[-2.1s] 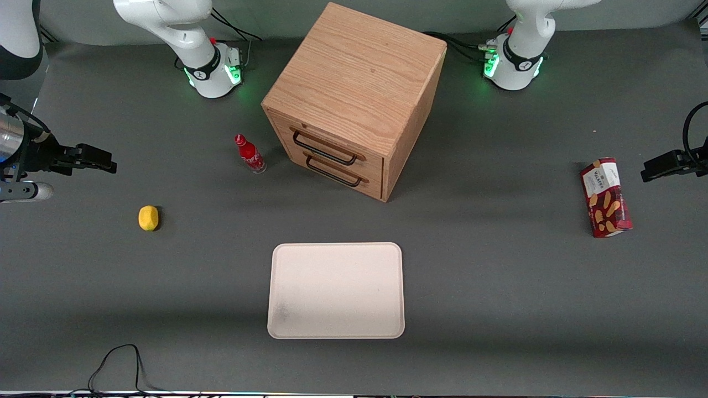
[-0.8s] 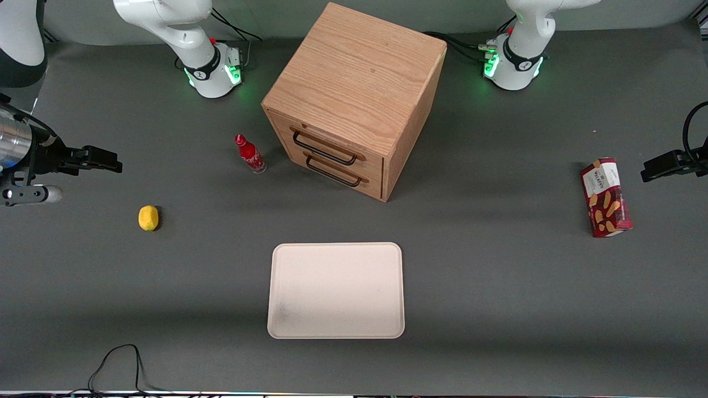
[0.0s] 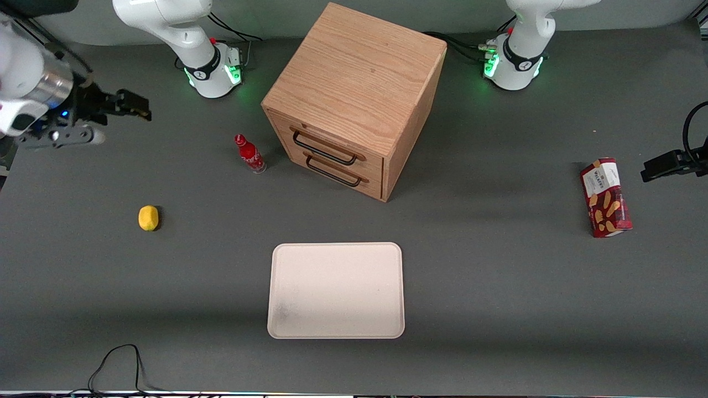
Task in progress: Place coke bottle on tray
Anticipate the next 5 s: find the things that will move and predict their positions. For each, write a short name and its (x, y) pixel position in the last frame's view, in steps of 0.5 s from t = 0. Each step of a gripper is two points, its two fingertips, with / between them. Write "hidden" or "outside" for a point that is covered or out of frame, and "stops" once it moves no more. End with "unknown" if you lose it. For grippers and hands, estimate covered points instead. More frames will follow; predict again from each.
red coke bottle: (250, 154) (250, 154) (250, 154) (250, 154) (250, 154) (250, 154) (250, 154) (250, 154) (251, 154) (228, 145) (209, 142)
gripper: (108, 120)/(149, 116) (151, 81)/(191, 78) (176, 76)/(213, 73) (194, 102)/(228, 100) (211, 128)/(242, 126) (226, 140)/(256, 138) (228, 141)/(258, 139) (238, 141)/(251, 141) (239, 142)/(249, 141) (226, 138)/(237, 137) (184, 119)/(197, 119)

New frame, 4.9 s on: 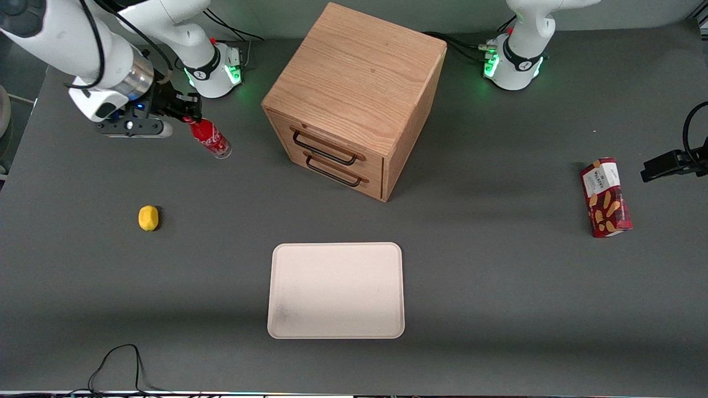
red coke bottle: (208, 136) (219, 195) (243, 252) (263, 285) (275, 304) (281, 310) stops
gripper: (186, 118)/(199, 118) (188, 178)/(202, 179) (225, 244)/(238, 246) (254, 281)/(265, 284) (263, 293)/(273, 295) (267, 295)/(278, 297) (255, 294)/(285, 301) (230, 276)/(263, 284) (167, 220)/(202, 225) (125, 157)/(159, 159) (86, 145)/(123, 150)

